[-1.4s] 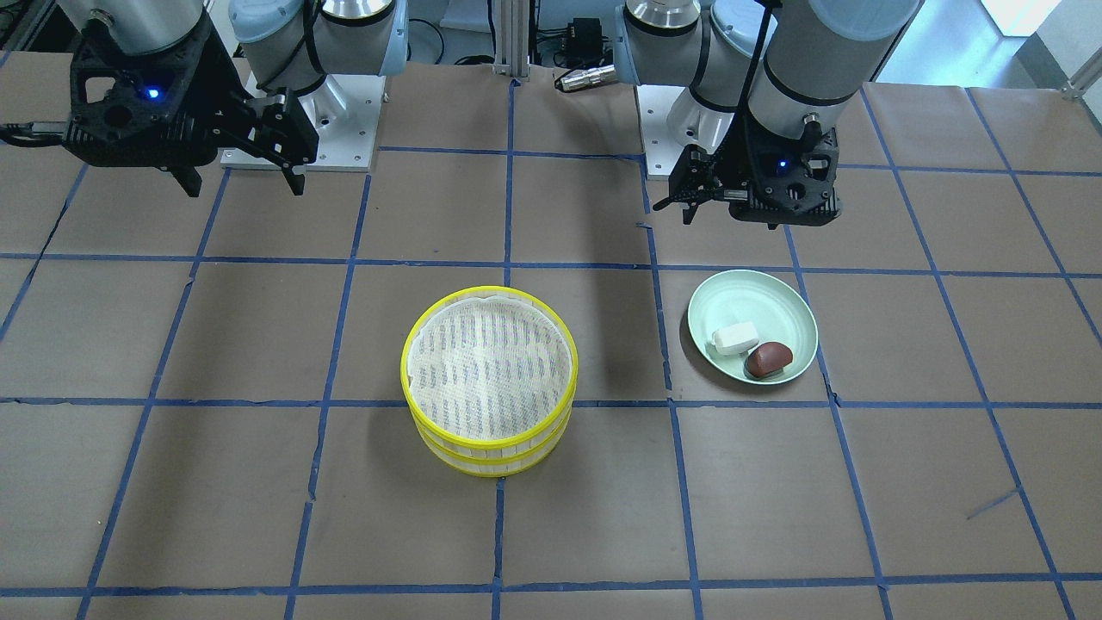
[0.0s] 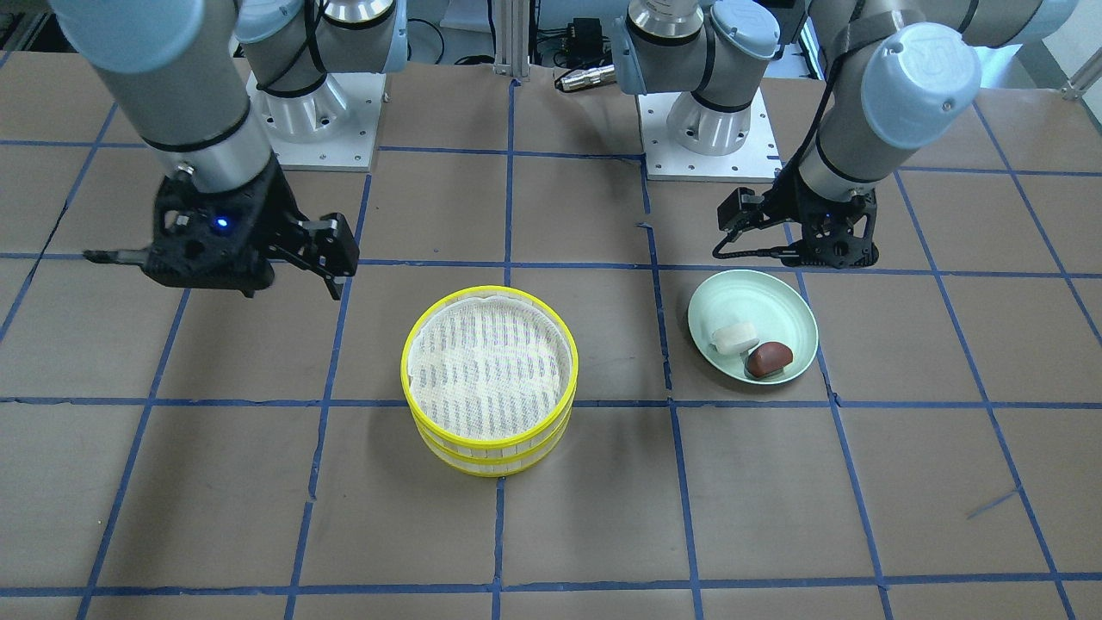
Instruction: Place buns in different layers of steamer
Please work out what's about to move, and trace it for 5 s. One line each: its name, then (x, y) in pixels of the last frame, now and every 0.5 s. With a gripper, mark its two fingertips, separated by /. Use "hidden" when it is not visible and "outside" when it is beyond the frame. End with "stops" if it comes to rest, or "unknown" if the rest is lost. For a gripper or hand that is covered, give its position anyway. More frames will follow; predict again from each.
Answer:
yellow-rimmed steamer layer: (489, 372) (489, 372) (492, 371) (487, 370) (427, 368) (367, 365) (292, 364) (216, 362) (209, 361) (213, 360) (324, 368)
white bun: (733, 338) (733, 338) hidden hidden hidden hidden hidden (632, 379) (586, 379) (533, 379) hidden
robot's left gripper: (799, 236)/(731, 236) (788, 286)/(728, 287) (751, 320)/(699, 319) (756, 330)/(704, 329) (759, 327)/(719, 327) (746, 330)/(742, 330) (743, 349)/(741, 349) (655, 355)/(653, 356) (545, 347)/(542, 347) (536, 347)/(493, 350) (685, 369)/(618, 364)
robot's right gripper: (335, 291)/(250, 288) (406, 351)/(340, 350) (428, 377)/(374, 376) (422, 377)/(402, 376) (407, 365)/(401, 365) (295, 361)/(288, 361) (151, 369)/(143, 369) (113, 369)/(105, 370) (115, 368)/(107, 369) (121, 367)/(113, 367) (203, 367)/(196, 367)

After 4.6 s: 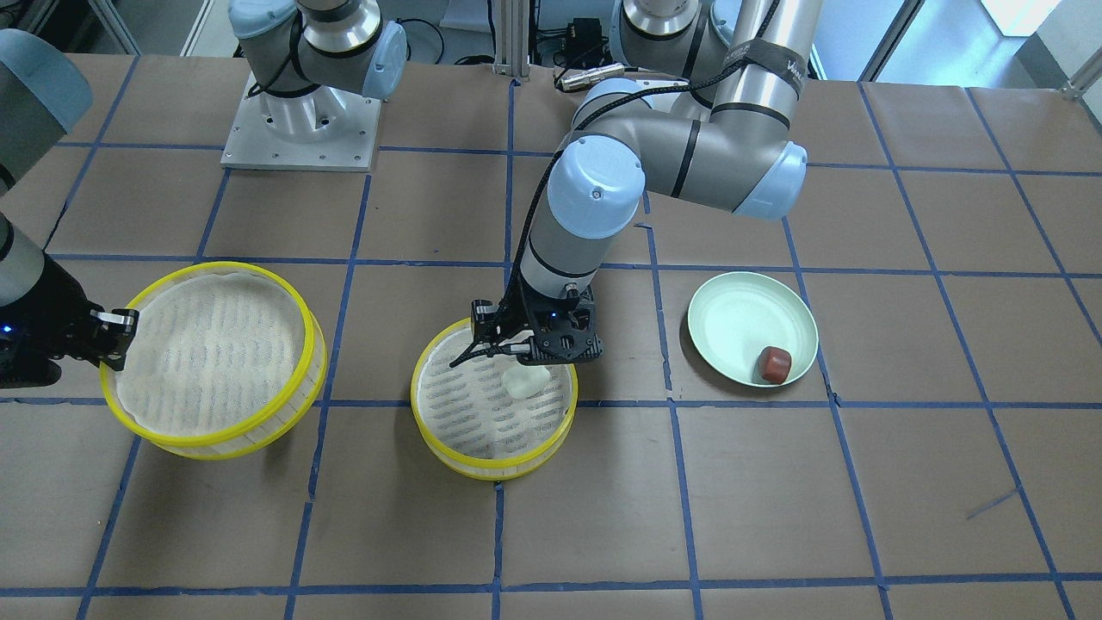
yellow-rimmed steamer layer: (214, 360) (343, 369) (472, 379) (482, 376) (486, 375) stops
brown bun: (775, 363) (775, 363) (775, 363) (775, 363) (775, 363) (775, 363) (771, 362) (766, 361) (738, 359) (649, 354) (577, 369)
robot's left gripper: (546, 350)/(498, 352) (711, 366)/(643, 361) (782, 337)/(717, 329) (783, 336)/(721, 329) (812, 345)/(752, 340) (797, 350)/(754, 346) (787, 355)/(775, 354) (790, 356)/(783, 355) (757, 345)/(752, 344) (677, 341)/(672, 341) (563, 335)/(554, 335)
robot's right gripper: (124, 366)/(116, 367) (226, 367)/(219, 367) (380, 368)/(373, 368) (410, 363)/(404, 362) (413, 362)/(407, 361) (409, 365)/(403, 364) (411, 366)/(404, 365) (412, 365)/(405, 364) (415, 364)/(405, 363) (427, 369)/(386, 364) (349, 338)/(279, 330)

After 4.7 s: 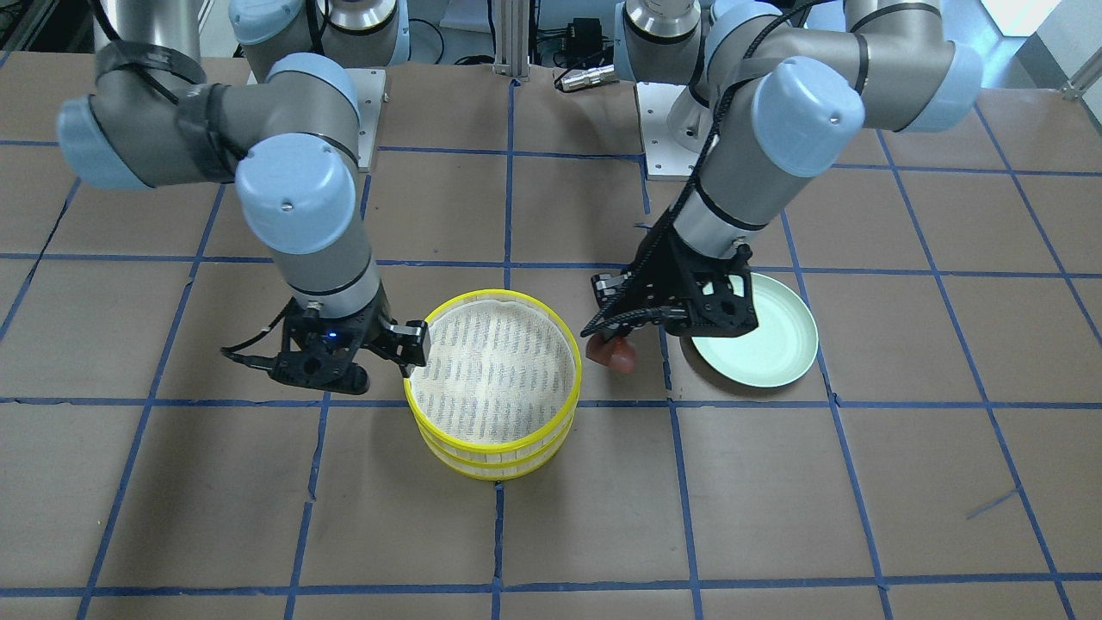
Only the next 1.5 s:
brown bun: (611, 351) (551, 383) (521, 409) (506, 424)
robot's left gripper: (618, 336)/(614, 336) (542, 330)/(525, 333) (588, 335)/(526, 337) (753, 332)/(680, 326)
robot's right gripper: (409, 370)/(352, 363) (306, 299)/(229, 291) (280, 208)/(187, 206) (295, 217)/(206, 217)

